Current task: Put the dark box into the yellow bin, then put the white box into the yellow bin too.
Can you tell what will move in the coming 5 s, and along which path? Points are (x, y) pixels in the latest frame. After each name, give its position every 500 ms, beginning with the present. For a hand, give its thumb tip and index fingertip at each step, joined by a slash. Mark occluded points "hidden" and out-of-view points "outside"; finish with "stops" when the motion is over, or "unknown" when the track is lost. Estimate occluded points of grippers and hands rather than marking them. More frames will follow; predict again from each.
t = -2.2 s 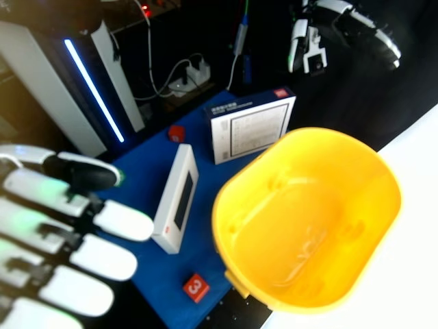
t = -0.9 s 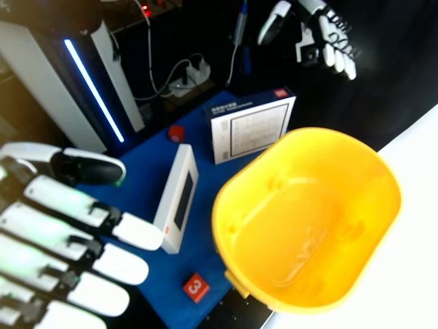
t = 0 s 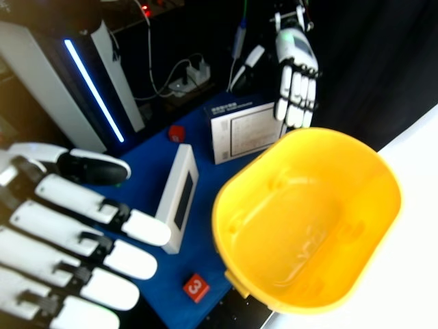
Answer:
dark blue and white calculator box: (250, 125) (250, 127) (250, 127) (241, 112) (246, 93) (275, 71) (274, 92) (270, 112) (279, 130) (292, 147) (303, 182)
left robot hand: (129, 172)/(169, 235) (129, 172)/(170, 236) (130, 172)/(170, 237) (131, 173)/(172, 236) (137, 170)/(181, 232) (140, 168)/(185, 230) (144, 162)/(191, 224) (150, 156)/(197, 216) (152, 153)/(201, 211) (154, 150)/(204, 207) (156, 149)/(207, 201)
right robot hand: (232, 90)/(279, 119) (255, 98)/(268, 127) (252, 97)/(264, 121) (248, 80)/(259, 106) (260, 57)/(270, 83) (282, 24)/(301, 48) (283, 42)/(303, 68) (283, 62)/(302, 91) (284, 76)/(322, 89) (286, 88)/(348, 81) (285, 92)/(369, 70)

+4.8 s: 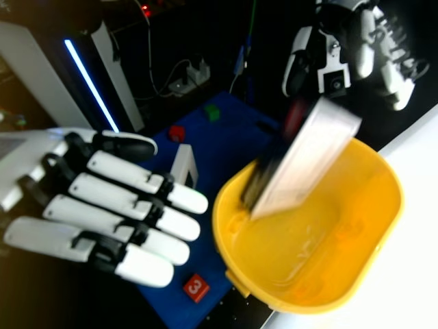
dark blue and white calculator box: (300, 158) (311, 206) (322, 239) (322, 239) (322, 239) (322, 239) (322, 239) (322, 239) (322, 239) (325, 239) (326, 241)
slim white box: (176, 199) (176, 199) (176, 199) (176, 199) (176, 199) (175, 199) (177, 192) (188, 172) (199, 154) (210, 152) (216, 159)
left robot hand: (155, 149)/(206, 205) (159, 149)/(208, 187) (163, 150)/(210, 169) (156, 160)/(207, 176) (155, 173)/(210, 188) (160, 184)/(200, 200) (165, 178)/(193, 190) (172, 157)/(201, 167) (179, 137)/(211, 144) (185, 132)/(222, 140) (191, 137)/(229, 145)
right robot hand: (287, 95)/(363, 77) (285, 84)/(368, 58) (284, 73)/(362, 46) (278, 77)/(343, 58) (275, 77)/(342, 61) (273, 77)/(339, 62) (274, 80)/(338, 67) (275, 82)/(341, 69) (272, 82)/(347, 66) (271, 83)/(345, 68) (270, 83)/(342, 71)

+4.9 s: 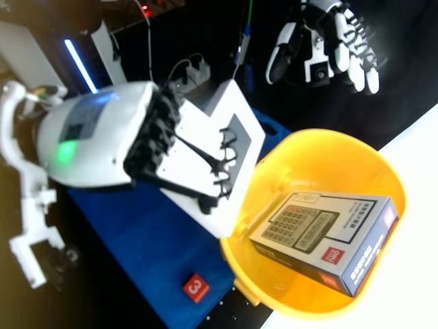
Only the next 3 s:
slim white box: (214, 158) (227, 161) (240, 165) (265, 170) (295, 195) (308, 217) (308, 217)
left robot hand: (188, 137)/(227, 145) (201, 139)/(237, 145) (213, 140)/(246, 145) (227, 133)/(292, 114) (231, 126)/(322, 86) (200, 123)/(291, 87) (174, 120)/(264, 91)
right robot hand: (270, 83)/(342, 71) (270, 84)/(339, 72) (270, 85)/(337, 72) (269, 85)/(335, 72) (268, 85)/(336, 72) (271, 82)/(344, 65) (275, 79)/(352, 59)

